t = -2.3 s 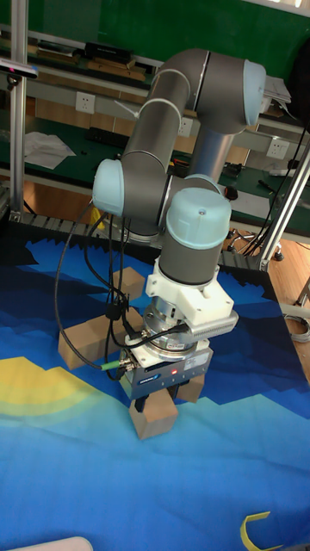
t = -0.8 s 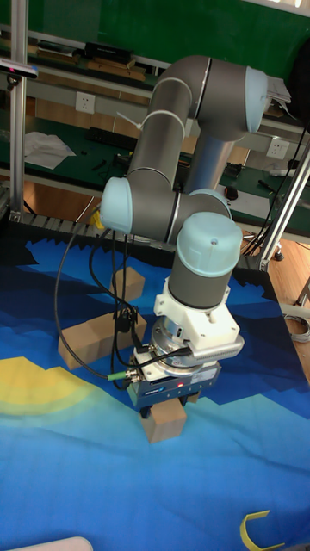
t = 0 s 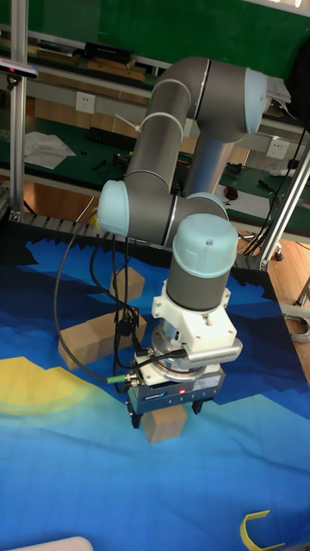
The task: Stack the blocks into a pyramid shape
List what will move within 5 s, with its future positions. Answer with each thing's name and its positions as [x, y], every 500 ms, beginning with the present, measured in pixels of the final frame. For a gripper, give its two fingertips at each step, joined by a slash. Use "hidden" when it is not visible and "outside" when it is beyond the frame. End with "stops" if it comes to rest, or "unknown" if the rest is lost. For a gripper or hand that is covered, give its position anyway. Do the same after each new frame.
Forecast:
wooden cube block: [163, 418] [166, 416] [170, 414] [170, 413] [171, 413] [171, 413] [171, 413] [171, 413] [171, 412] [171, 412] [171, 409]
robot gripper: [136, 428]/[197, 414] [148, 425]/[205, 417] [161, 423]/[213, 419] [162, 423]/[209, 419] [163, 423]/[205, 418] [161, 422]/[200, 413] [158, 421]/[195, 408] [158, 420]/[193, 407] [157, 419]/[193, 406] [157, 418]/[193, 406] [156, 415]/[194, 404]

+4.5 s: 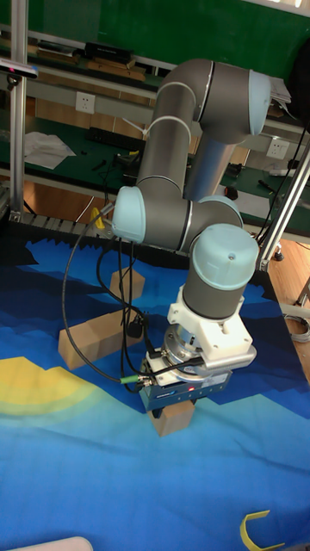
wooden cube block: [171, 412] [171, 409] [171, 406] [171, 404] [145, 412] [125, 419] [123, 421] [121, 423] [119, 425] stops
robot gripper: [157, 418]/[193, 406] [156, 415]/[194, 404] [156, 412]/[195, 402] [155, 409]/[195, 399] [135, 389]/[173, 381] [119, 373]/[155, 366] [123, 372]/[150, 367] [128, 371]/[144, 368] [132, 369]/[139, 369] [155, 391]/[163, 391] [165, 418]/[173, 418]

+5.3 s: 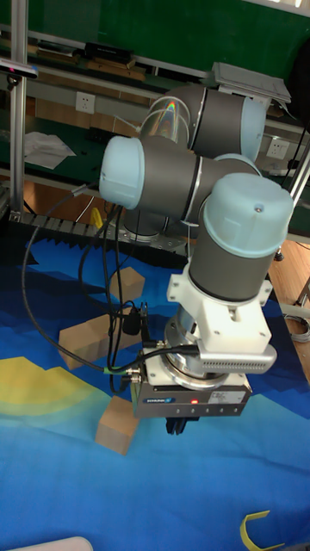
robot gripper: [171, 434]/[179, 434] [172, 440]/[180, 440] [174, 448]/[182, 449] [177, 450]/[185, 451] [180, 451]/[188, 452] [182, 451]/[189, 452] [177, 462]/[185, 463] [176, 469]/[185, 470] [179, 452]/[187, 453] [182, 407]/[190, 408] [173, 398]/[180, 399]

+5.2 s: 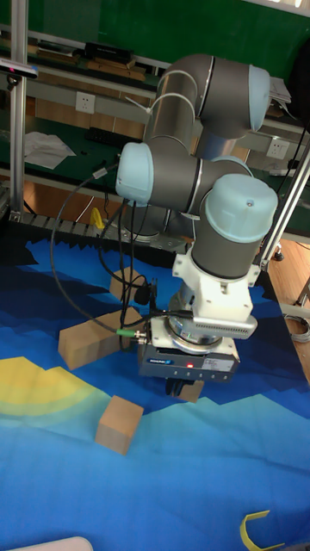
robot gripper: [169, 395]/[176, 396] [152, 403]/[157, 401] [134, 412]/[138, 406] [115, 417]/[119, 412] [114, 419]/[120, 408] [114, 421]/[121, 405] [113, 422]/[122, 401] [109, 437]/[124, 398] [106, 450]/[125, 397] [107, 451]/[125, 400] [108, 451]/[125, 402]

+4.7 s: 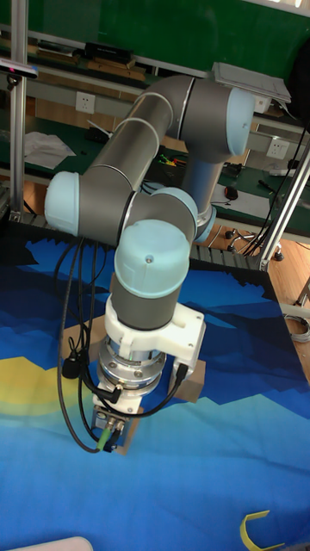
robot gripper: [108, 452]/[125, 401] [109, 450]/[125, 402] [110, 449]/[125, 404] [110, 448]/[125, 406] [110, 448]/[125, 407] [109, 449]/[124, 408] [109, 448]/[124, 409] [109, 447]/[124, 410] [109, 445]/[124, 409] [110, 443]/[125, 408] [110, 441]/[126, 407]

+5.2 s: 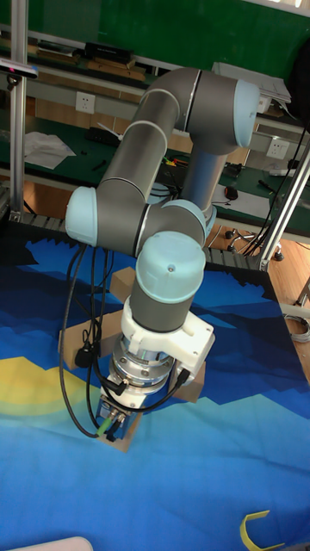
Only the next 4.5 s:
wooden cube block: [121, 423] [121, 422] [121, 420] [122, 419] [123, 417] [124, 416] [125, 407] [127, 394] [128, 380] [124, 370]
robot gripper: [110, 441]/[126, 407] [110, 439]/[127, 406] [110, 437]/[128, 405] [109, 435]/[129, 404] [109, 432]/[131, 402] [110, 429]/[134, 401] [110, 418]/[138, 392] [110, 402]/[142, 380] [110, 386]/[146, 367] [106, 375]/[143, 357]

